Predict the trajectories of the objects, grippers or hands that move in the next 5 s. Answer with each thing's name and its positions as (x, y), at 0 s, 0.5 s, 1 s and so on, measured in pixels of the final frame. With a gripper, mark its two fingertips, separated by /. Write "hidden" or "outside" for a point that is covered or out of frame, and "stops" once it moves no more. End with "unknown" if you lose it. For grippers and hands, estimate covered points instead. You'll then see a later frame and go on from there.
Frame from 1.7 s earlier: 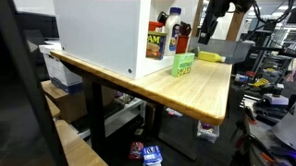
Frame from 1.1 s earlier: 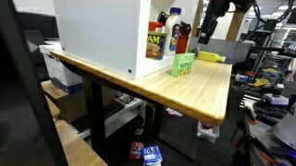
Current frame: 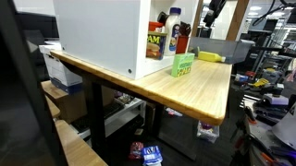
gripper: (208, 27)/(206, 23) (203, 22)/(202, 19) (189, 13)/(188, 11) (176, 12)/(175, 10) (176, 13)/(175, 9) (182, 13)/(180, 6) (180, 12)/(176, 5) (175, 12)/(171, 8) (174, 14)/(170, 12) stops

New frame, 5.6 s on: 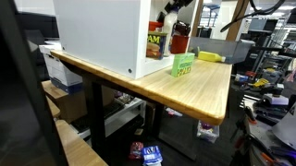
gripper: (172, 14)/(167, 11) (172, 11)/(164, 7) (176, 5)/outside (179, 4)/(174, 0) (181, 6)/(179, 7) (178, 11)/(176, 17) (175, 14)/(173, 22) (173, 18)/(171, 26) (170, 21)/(168, 29) (168, 25)/(166, 29) (168, 24)/(166, 29)

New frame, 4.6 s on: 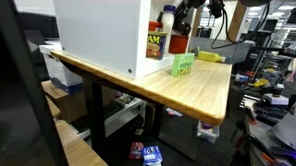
brown syrup bottle: (176, 25) (176, 24) (179, 23) (190, 21) (202, 19) (208, 17) (206, 12) (208, 16) (210, 22) (209, 34) (209, 45)
gripper: (168, 24)/(166, 29) (168, 24)/(166, 28) (171, 22)/(169, 25) (181, 18)/(179, 19) (195, 22)/(194, 20) (197, 18)/(196, 14) (196, 14)/(195, 10) (197, 19)/(196, 15) (199, 25)/(199, 22) (202, 36)/(202, 35) (197, 49)/(199, 51)

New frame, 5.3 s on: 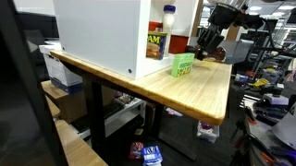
brown syrup bottle: (208, 53) (210, 56) (212, 59) (214, 61) (215, 62) (216, 63) (217, 63) (217, 63) (217, 63) stops
gripper: (196, 56)/(199, 60) (198, 61)/(204, 66) (205, 62)/(214, 66) (203, 57)/(219, 63) (206, 54)/(223, 62) (210, 52)/(228, 61) (207, 54)/(225, 62) (201, 56)/(220, 64) (199, 57)/(216, 65) (203, 59)/(216, 65) (204, 60)/(215, 65)

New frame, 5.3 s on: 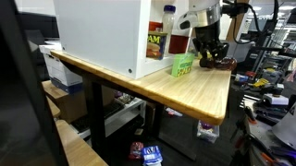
brown syrup bottle: (220, 64) (217, 57) (206, 53) (192, 49) (186, 46) (190, 48) (193, 49) stops
gripper: (206, 60)/(216, 65) (206, 49)/(214, 53) (199, 42)/(205, 43) (188, 39)/(192, 40) (185, 37)/(187, 38) (190, 38)/(193, 39) (192, 31)/(197, 31) (194, 26)/(200, 26) (198, 34)/(207, 35) (197, 36)/(204, 38) (196, 34)/(205, 36)

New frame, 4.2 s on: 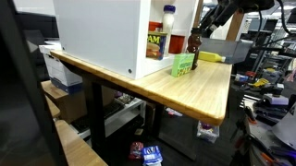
brown syrup bottle: (193, 50) (193, 50) (193, 50) (191, 49) (190, 44) (188, 39) (185, 35) (179, 33) (177, 33) (176, 33) (174, 33)
gripper: (197, 36)/(205, 37) (197, 36)/(204, 37) (194, 35)/(202, 36) (191, 35)/(195, 36) (190, 35)/(193, 35) (189, 29)/(190, 29) (186, 21)/(186, 19) (180, 18)/(179, 16) (178, 18)/(176, 15) (177, 17)/(174, 15) (177, 17)/(173, 15)

